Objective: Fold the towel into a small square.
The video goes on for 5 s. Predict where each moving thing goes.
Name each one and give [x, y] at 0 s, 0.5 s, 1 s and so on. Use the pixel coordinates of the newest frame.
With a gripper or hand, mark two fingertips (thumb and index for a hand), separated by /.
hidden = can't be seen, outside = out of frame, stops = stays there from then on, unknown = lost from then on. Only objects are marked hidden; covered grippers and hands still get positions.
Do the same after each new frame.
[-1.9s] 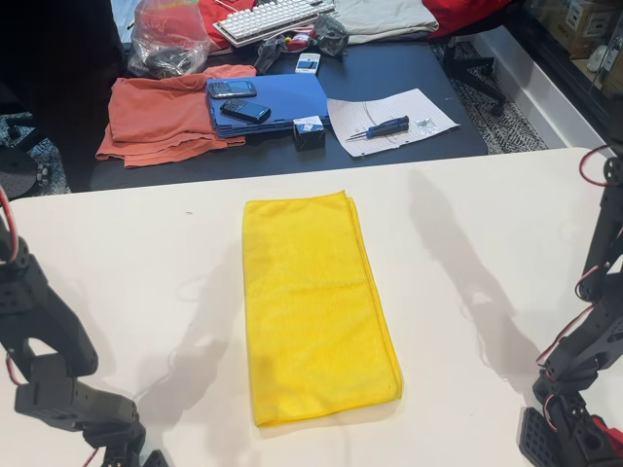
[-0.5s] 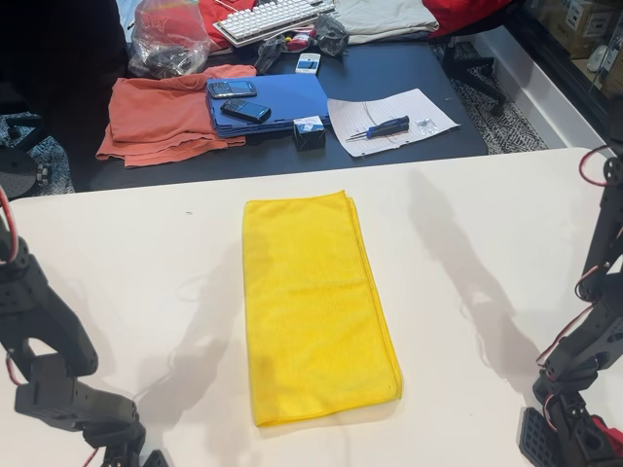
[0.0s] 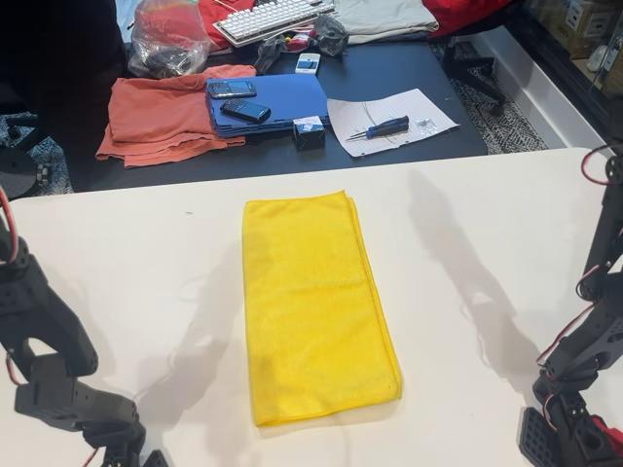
black mobile phone: hidden hidden hidden hidden hidden [244, 91] [268, 95] [274, 96] stops
human hand: outside outside outside outside outside [237, 80]/[249, 78] [116, 119]/[128, 122] outside outside outside outside

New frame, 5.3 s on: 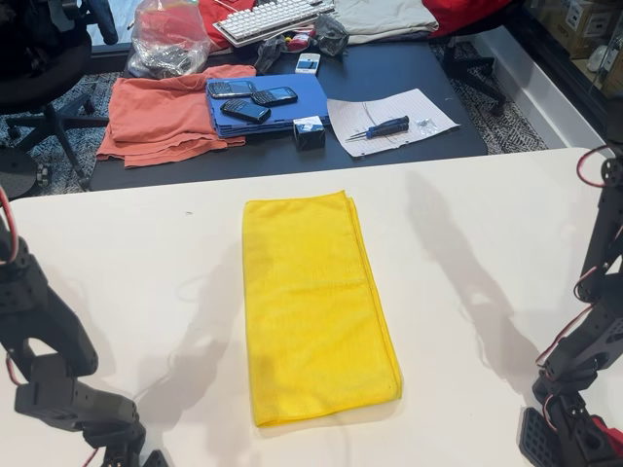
left gripper: outside outside outside outside outside outside [150, 136]/[146, 144] [199, 195]/[195, 202] [220, 241]/[215, 249] [182, 227]/[174, 239] [124, 194]/[111, 220]
right gripper: outside outside outside outside outside [593, 41]/[596, 50] [537, 69]/[539, 77] [456, 148]/[459, 155] [419, 258]/[427, 262] [396, 361]/[416, 359] [373, 401]/[402, 395]

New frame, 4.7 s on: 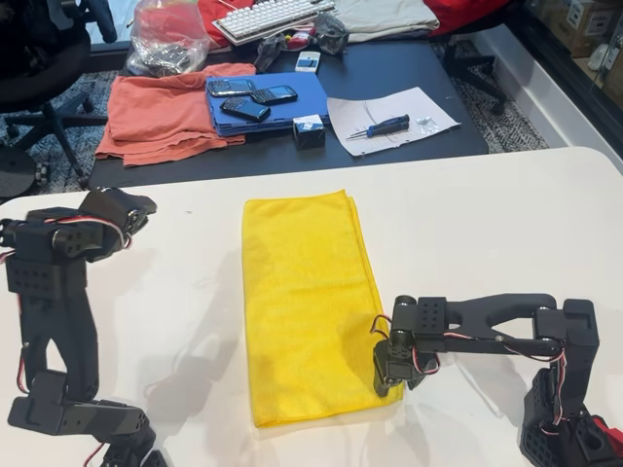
yellow towel: [312, 307] [313, 311] [324, 337] [325, 331] [326, 325] [328, 305] [332, 293] stops
left gripper: [156, 205]/[145, 222] [103, 186]/[89, 219] [4, 203]/[4, 257] [4, 203]/[4, 257] [4, 203]/[4, 257] [9, 200]/[8, 254] [10, 199]/[9, 253] [10, 199]/[9, 253] [19, 202]/[17, 254] [261, 268]/[238, 281] [337, 262]/[308, 269]
right gripper: [382, 395]/[410, 388] [368, 405]/[396, 399] [387, 444]/[393, 443] [379, 389]/[385, 388] [370, 334]/[376, 333] [370, 269]/[376, 271] [378, 240]/[383, 244] [370, 220]/[391, 234] [383, 191]/[414, 213] [423, 173]/[450, 200] [469, 154]/[492, 185]

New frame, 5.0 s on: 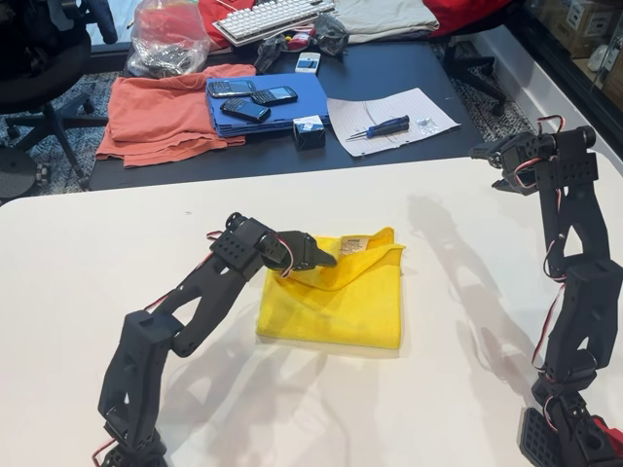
left gripper: [337, 262]/[308, 269] [330, 253]/[314, 260] [323, 244]/[314, 253] [316, 237]/[302, 247] [310, 230]/[290, 241] [289, 181]/[270, 204] [315, 247]/[304, 256] [308, 251]/[298, 260] [309, 244]/[299, 255] [300, 223]/[289, 236] [223, 178]/[210, 193]
right gripper: [469, 154]/[492, 185] [475, 159]/[498, 192] [476, 165]/[500, 198] [468, 172]/[493, 203] [460, 178]/[487, 208] [455, 197]/[484, 226] [459, 197]/[489, 226] [464, 185]/[492, 217] [466, 180]/[494, 213] [469, 179]/[494, 210] [442, 184]/[460, 202]

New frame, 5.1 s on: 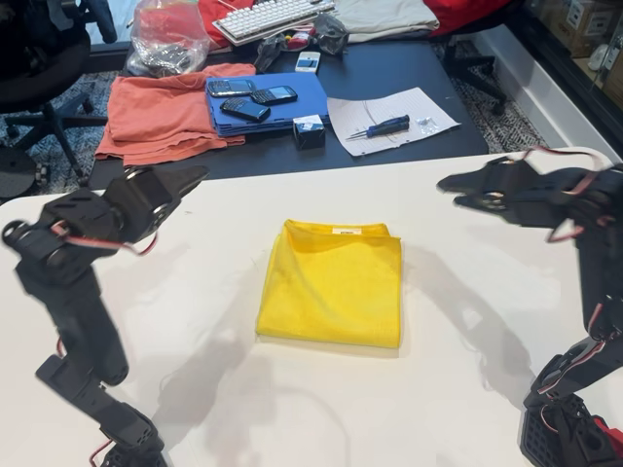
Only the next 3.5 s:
left gripper: [207, 169]/[195, 184] [151, 124]/[139, 144] [114, 67]/[106, 98] [113, 63]/[103, 103] [80, 67]/[72, 111] [79, 69]/[72, 107] [112, 67]/[106, 94] [147, 67]/[140, 91]
right gripper: [437, 185]/[454, 200] [531, 112]/[536, 129] [563, 63]/[565, 79] [569, 60]/[572, 80] [571, 58]/[574, 81] [563, 62]/[565, 84] [548, 69]/[548, 90] [543, 75]/[541, 94]

